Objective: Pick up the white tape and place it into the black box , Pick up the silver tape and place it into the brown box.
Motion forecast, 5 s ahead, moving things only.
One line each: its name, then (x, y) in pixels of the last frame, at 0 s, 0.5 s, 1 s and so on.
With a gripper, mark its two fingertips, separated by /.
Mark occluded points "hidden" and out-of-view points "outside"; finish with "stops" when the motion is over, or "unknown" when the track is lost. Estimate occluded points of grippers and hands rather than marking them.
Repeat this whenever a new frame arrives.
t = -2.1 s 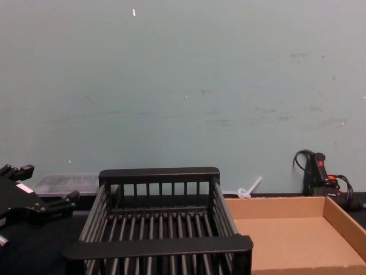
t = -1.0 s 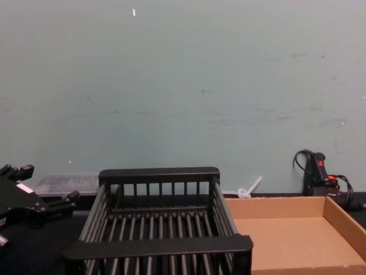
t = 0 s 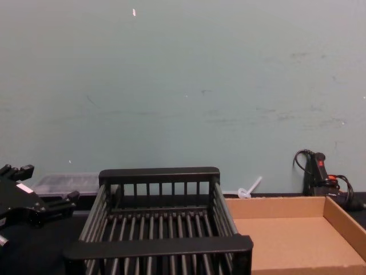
white tape roll: hidden hidden hidden hidden hidden (331, 263) (292, 236) (253, 208) (213, 199) (190, 202) (190, 212)
right gripper: outside outside outside outside outside outside outside (252, 180)/(258, 175) (226, 182)/(232, 178) (202, 184)/(208, 180) (199, 186)/(210, 179)

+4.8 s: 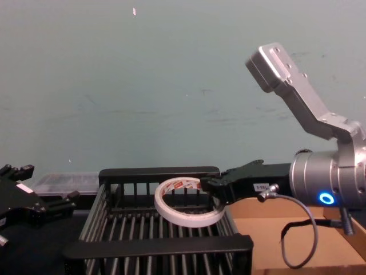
white tape roll: (190, 202) (190, 227) (190, 253) (190, 258) stops
right gripper: (202, 184)/(208, 180) (195, 189)/(214, 176) (188, 193)/(221, 172) (199, 190)/(235, 168) (236, 205)/(271, 179) outside outside outside outside outside outside

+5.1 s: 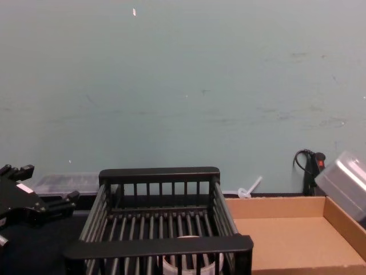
silver tape roll: hidden hidden hidden hidden (355, 274) (304, 261) (307, 227) (304, 222) (302, 217) (300, 247) (300, 247)
right gripper: outside outside outside outside outside (307, 241)/(315, 235) (311, 210)/(319, 205) (309, 207)/(317, 203) (307, 204)/(315, 201) (304, 205)/(317, 199) (294, 207)/(329, 195)

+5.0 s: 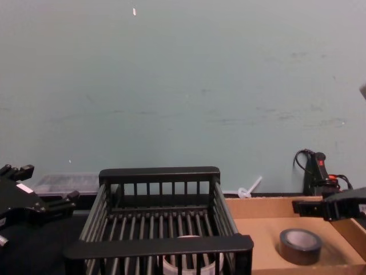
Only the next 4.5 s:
right gripper: (294, 207)/(329, 195) (290, 208)/(335, 194) (297, 192)/(340, 176) (312, 213)/(359, 191) (313, 219)/(361, 198) (314, 223)/(362, 202) stops

